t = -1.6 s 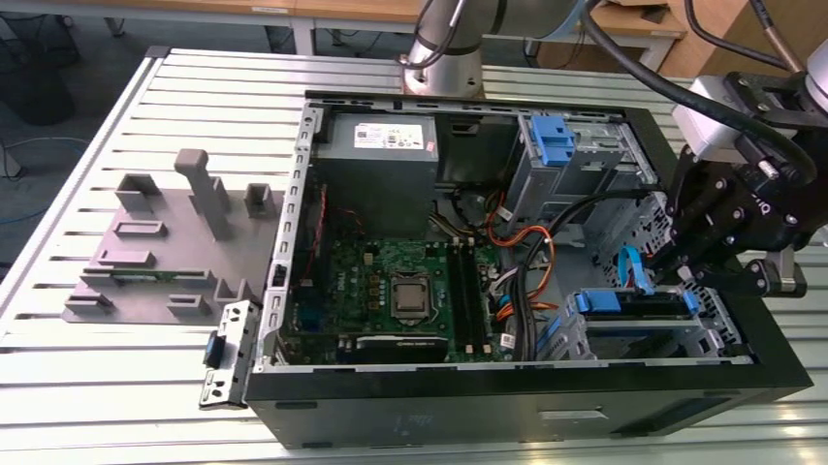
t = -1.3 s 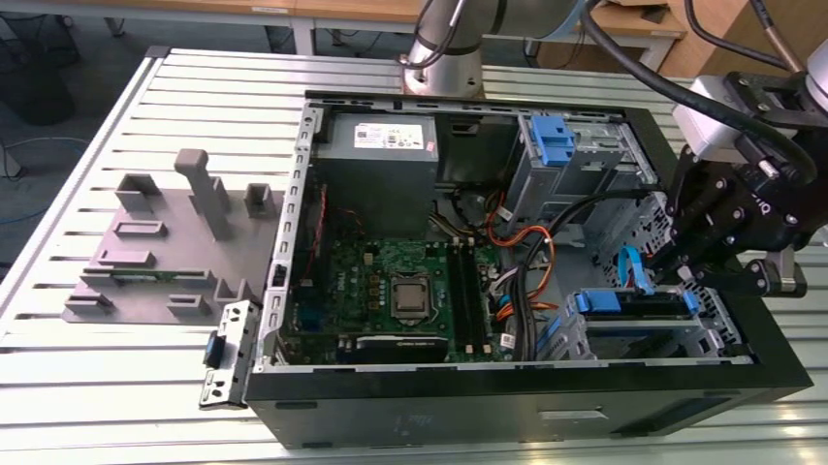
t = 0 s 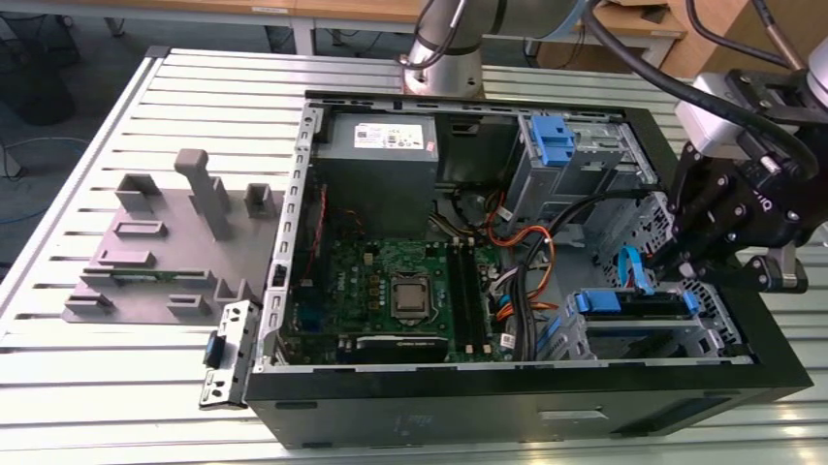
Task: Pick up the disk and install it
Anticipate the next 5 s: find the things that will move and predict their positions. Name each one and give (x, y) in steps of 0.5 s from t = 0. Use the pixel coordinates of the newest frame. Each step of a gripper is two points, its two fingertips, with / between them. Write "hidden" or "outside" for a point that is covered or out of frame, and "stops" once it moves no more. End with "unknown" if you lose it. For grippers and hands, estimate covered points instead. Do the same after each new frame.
black robot gripper: (651, 261)/(657, 275) (652, 261)/(658, 273) (658, 261)/(663, 273) (666, 261)/(671, 273) (668, 261)/(673, 273) (668, 261)/(673, 273) (670, 261)/(675, 273) (672, 262)/(677, 273) stops

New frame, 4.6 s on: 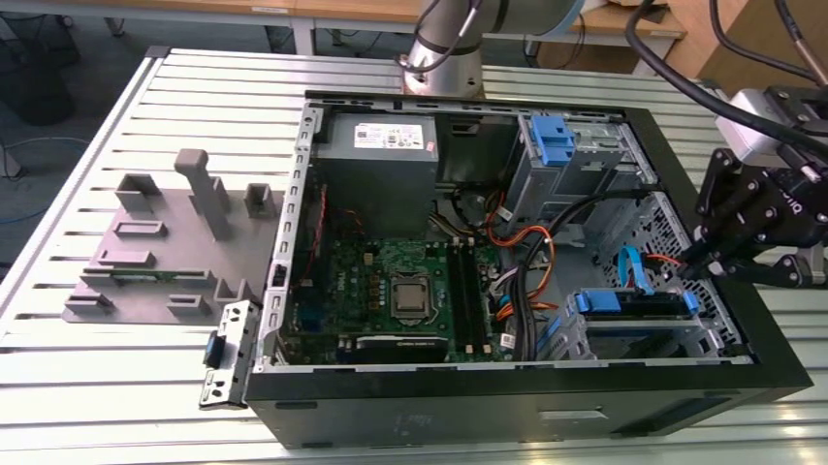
black robot gripper: (677, 264)/(682, 274) (677, 264)/(682, 275) (676, 265)/(681, 275) (675, 265)/(681, 275) (668, 266)/(673, 276) (666, 266)/(671, 276) (666, 266)/(671, 277) (665, 267)/(670, 277) (663, 268)/(668, 278) stops

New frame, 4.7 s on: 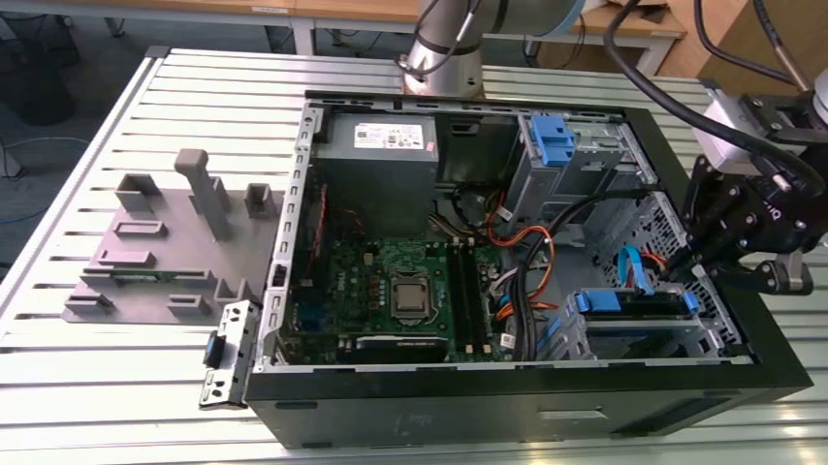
black robot gripper: (661, 270)/(666, 280) (663, 276)/(668, 286) (663, 281)/(668, 291) (660, 283)/(665, 294) stops

